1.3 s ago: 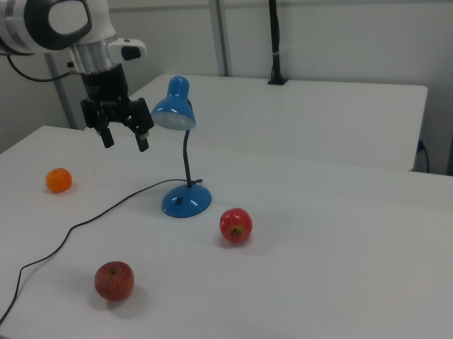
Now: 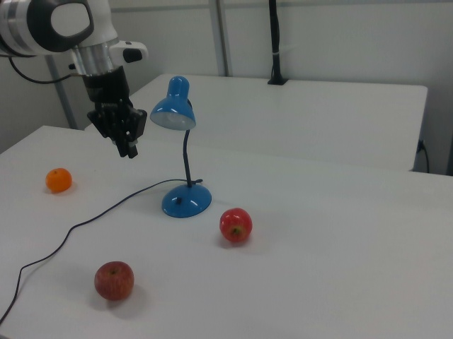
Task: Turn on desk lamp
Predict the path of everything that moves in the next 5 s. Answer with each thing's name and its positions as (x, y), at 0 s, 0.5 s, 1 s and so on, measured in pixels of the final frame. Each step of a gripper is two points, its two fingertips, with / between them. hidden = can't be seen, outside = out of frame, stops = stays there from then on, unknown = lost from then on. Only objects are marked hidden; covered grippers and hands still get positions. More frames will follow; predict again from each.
gripper: (134, 156)/(126, 155) (133, 157)/(133, 157) (148, 178)/(148, 178) (162, 196)/(162, 196) (176, 198)/(176, 198) (179, 194)/(179, 194) (180, 196)/(180, 196) (181, 195)/(181, 195) (181, 195)/(181, 195) (165, 203)/(165, 203) (147, 180)/(147, 179)

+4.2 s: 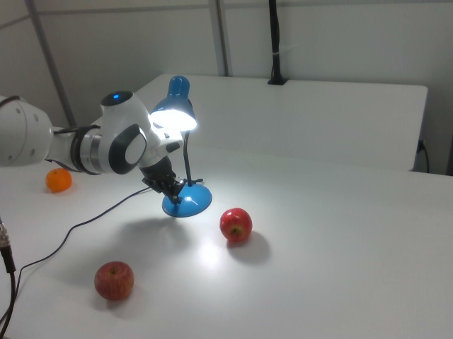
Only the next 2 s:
gripper: (178, 201)/(177, 201) (157, 199)/(157, 199) (141, 171)/(141, 171) (131, 161)/(120, 160) (141, 157)/(112, 154)

